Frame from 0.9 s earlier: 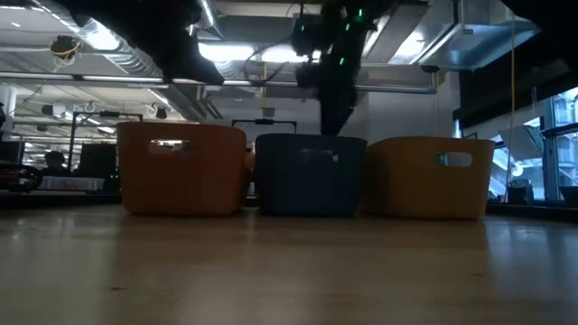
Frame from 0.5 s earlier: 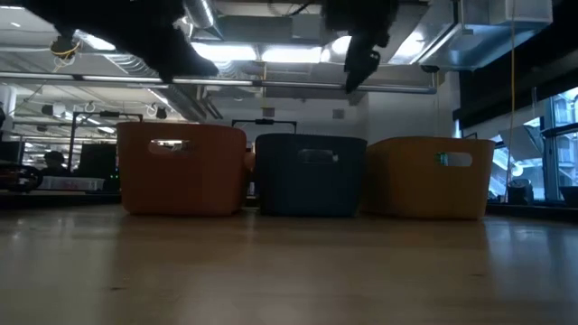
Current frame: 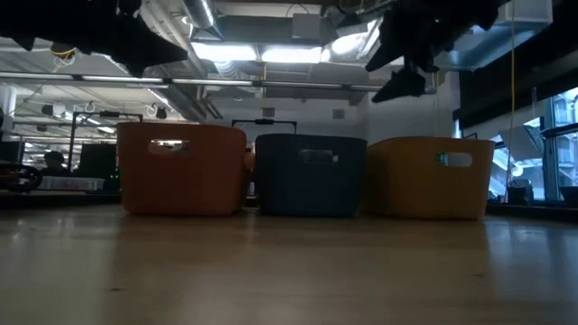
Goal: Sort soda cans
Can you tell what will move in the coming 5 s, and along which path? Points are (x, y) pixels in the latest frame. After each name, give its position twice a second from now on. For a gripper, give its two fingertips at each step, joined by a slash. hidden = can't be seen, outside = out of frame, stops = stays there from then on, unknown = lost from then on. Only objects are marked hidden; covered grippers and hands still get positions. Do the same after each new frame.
left gripper: (187, 59)/(188, 53) (182, 57)/(183, 52) (174, 70)/(175, 66) (166, 83)/(167, 79) (162, 88)/(162, 84) stops
right gripper: (366, 70)/(371, 101) (381, 73)/(383, 79) (407, 73)/(409, 78) (434, 73)/(435, 78) (445, 77)/(446, 81) (447, 82)/(448, 86) (449, 88)/(449, 92) stops

